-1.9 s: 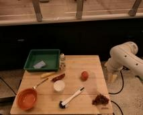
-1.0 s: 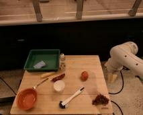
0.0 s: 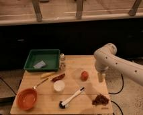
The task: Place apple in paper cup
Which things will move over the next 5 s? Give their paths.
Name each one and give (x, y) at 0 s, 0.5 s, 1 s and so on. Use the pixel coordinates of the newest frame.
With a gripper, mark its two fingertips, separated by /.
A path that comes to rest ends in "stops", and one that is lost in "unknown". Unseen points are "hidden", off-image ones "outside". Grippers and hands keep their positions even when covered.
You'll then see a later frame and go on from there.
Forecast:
robot's right gripper: (100, 82)/(95, 68) (97, 82)/(92, 68) (96, 82)/(89, 69) (95, 82)/(88, 69) (94, 81)/(86, 70) (94, 81)/(85, 70) (94, 80)/(84, 70) (93, 80)/(83, 71) (93, 80)/(83, 72) (92, 80)/(83, 72) (91, 80)/(82, 73)

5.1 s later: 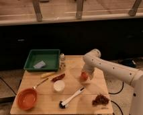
red apple: (84, 76) (85, 77) (85, 77) (85, 77) (83, 77) (79, 78) (76, 79) (72, 79) (68, 79) (65, 80) (64, 80)
robot's right gripper: (90, 80)/(83, 74) (90, 80)/(83, 75) (86, 77)/(85, 76) (84, 77)/(83, 76) (81, 77)/(80, 77) (78, 78)/(76, 77) (73, 78)/(72, 78) (69, 79)/(67, 79) (66, 79)/(64, 79) (63, 80)/(62, 79) (61, 80)/(60, 80)

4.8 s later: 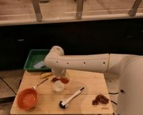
red apple: (65, 80) (62, 80) (60, 81) (58, 83) (54, 84) (51, 86) (49, 88) (47, 91) (45, 94) (44, 91) (42, 92)
white paper cup: (59, 87) (57, 88) (54, 89) (52, 91) (49, 94) (47, 96) (46, 99) (45, 101) (44, 105) stops
robot's right gripper: (62, 80)/(61, 80) (60, 80)/(59, 80) (58, 81)/(56, 81) (55, 83)/(52, 84) (52, 85)/(49, 86) (49, 87)/(46, 87) (47, 89)/(44, 90) (45, 92)/(42, 92) (42, 95)/(41, 95) (41, 92)/(40, 92) (38, 93)/(37, 94)

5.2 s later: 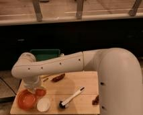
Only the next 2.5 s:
red apple: (41, 92) (39, 95) (39, 97) (39, 98) (41, 98) (42, 98)
robot's right gripper: (37, 94)/(36, 95) (36, 96)/(35, 97) (35, 99)/(33, 100) (36, 101)/(34, 101) (39, 100)/(36, 101) (45, 98)/(31, 103)

